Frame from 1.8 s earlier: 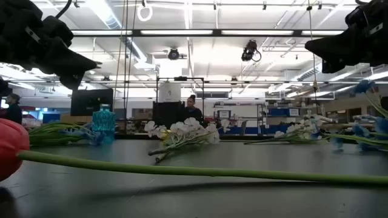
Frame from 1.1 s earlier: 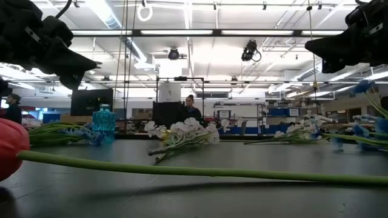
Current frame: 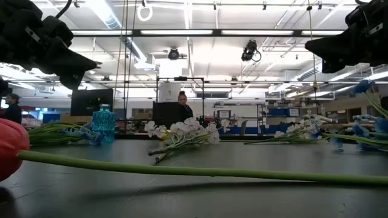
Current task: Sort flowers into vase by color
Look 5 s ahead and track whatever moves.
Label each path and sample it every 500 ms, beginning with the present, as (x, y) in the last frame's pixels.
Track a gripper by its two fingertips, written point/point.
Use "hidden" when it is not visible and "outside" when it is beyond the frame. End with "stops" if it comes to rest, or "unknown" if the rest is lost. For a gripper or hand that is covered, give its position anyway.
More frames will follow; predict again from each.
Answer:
left gripper: (96, 66)/(96, 63) (98, 67)/(98, 64) (100, 54)/(100, 51) (101, 44)/(101, 41) (102, 41)/(102, 38) (104, 44)/(104, 41) (106, 49)/(106, 46) (107, 54)/(107, 51) (109, 58)/(109, 55) (110, 62)/(110, 58) (110, 65)/(110, 59)
right gripper: (306, 44)/(306, 47) (306, 44)/(306, 47) (305, 40)/(305, 43) (304, 38)/(304, 41) outside (296, 49)/(297, 51) (274, 66)/(279, 69) (252, 83)/(261, 87) (253, 104)/(264, 108) (281, 128)/(292, 132) (281, 140)/(290, 143)

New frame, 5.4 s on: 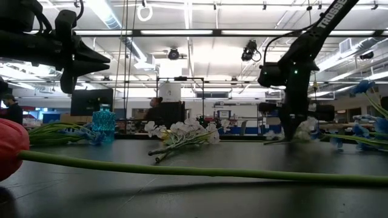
white flower bunch with green stems: (295, 131) (250, 97) (209, 53) (189, 37) (175, 27) (176, 29) (163, 29) (136, 30) (113, 36) (110, 52) (108, 66)
left gripper: (110, 67)/(110, 61) (110, 61)/(110, 51) (128, 55)/(128, 38) (155, 48)/(157, 33) (171, 42)/(172, 28) (173, 36)/(173, 26) (162, 39)/(162, 35) (135, 42)/(135, 38) (112, 45)/(112, 41) (109, 57)/(110, 53) (103, 68)/(108, 64)
right gripper: (287, 140)/(290, 141) (255, 108)/(258, 108) (211, 62)/(211, 65) (190, 46)/(190, 50) (174, 35)/(175, 38) (173, 36)/(174, 41) (177, 52)/(180, 59) (185, 76)/(191, 84) (186, 78)/(193, 85) (186, 78)/(193, 85) (190, 80)/(196, 88)

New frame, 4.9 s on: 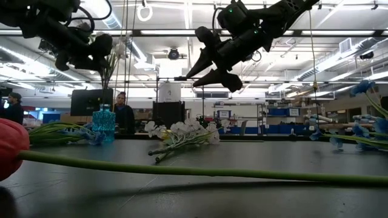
left gripper: (107, 66)/(109, 63) (89, 72)/(104, 66) (82, 65)/(97, 59) (72, 72)/(86, 65) (76, 71)/(86, 62) (90, 64)/(94, 51) (97, 65)/(100, 58) (99, 68)/(103, 66) (100, 68)/(104, 66) (101, 68)/(105, 63) (103, 67)/(108, 60)
right gripper: (186, 78)/(193, 85) (207, 92)/(214, 102) (240, 116)/(248, 121) (270, 113)/(276, 117) (233, 92)/(238, 98) (215, 81)/(222, 90) (234, 67)/(245, 83) (298, 78)/(306, 87) (338, 98)/(352, 101) outside outside

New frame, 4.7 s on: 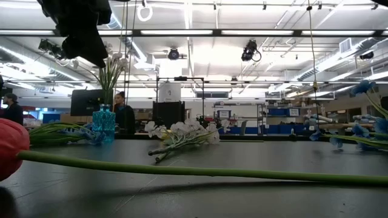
yellow flower with long stem: hidden hidden hidden hidden (361, 162) (361, 162) (361, 162) (360, 162) (358, 132) hidden (185, 24)
left gripper: (102, 68)/(107, 62) (104, 67)/(109, 59) (106, 67)/(112, 58) (107, 67)/(113, 57) (107, 66)/(114, 56) (107, 66)/(114, 56) (107, 65)/(113, 55) (105, 64)/(112, 53) (108, 63)/(115, 52) (112, 60)/(118, 50) outside

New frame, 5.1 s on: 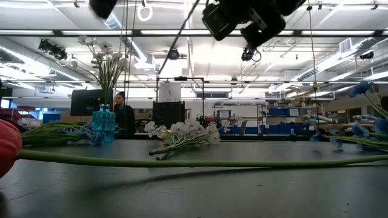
yellow flower with long stem: (185, 24) (150, 21) (150, 21) (145, 21) (139, 24) (130, 24) (120, 24) (127, 29) (133, 21) (117, 24) (104, 36)
left gripper: outside outside outside outside outside outside outside (130, 32)/(132, 29) outside (122, 22)/(123, 19) (106, 33)/(107, 30)

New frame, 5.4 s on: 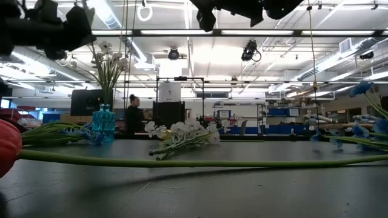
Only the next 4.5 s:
yellow flower with long stem: (93, 46) (95, 51) (96, 56) (98, 63) (100, 74) (103, 80) (100, 82) (99, 82) stops
left gripper: (92, 41)/(93, 38) (93, 46)/(95, 43) (95, 51)/(96, 48) (96, 56)/(98, 53) (98, 64)/(103, 59) (101, 74)/(114, 70) (97, 82)/(109, 79) (90, 78)/(102, 74) (83, 72)/(95, 66) (79, 68)/(92, 60)
right gripper: outside outside outside (199, 0)/(191, 10) (193, 9)/(192, 25) (199, 54)/(203, 64) (208, 76)/(214, 82) (209, 99)/(215, 103) (207, 123)/(215, 126) (208, 138)/(214, 140)

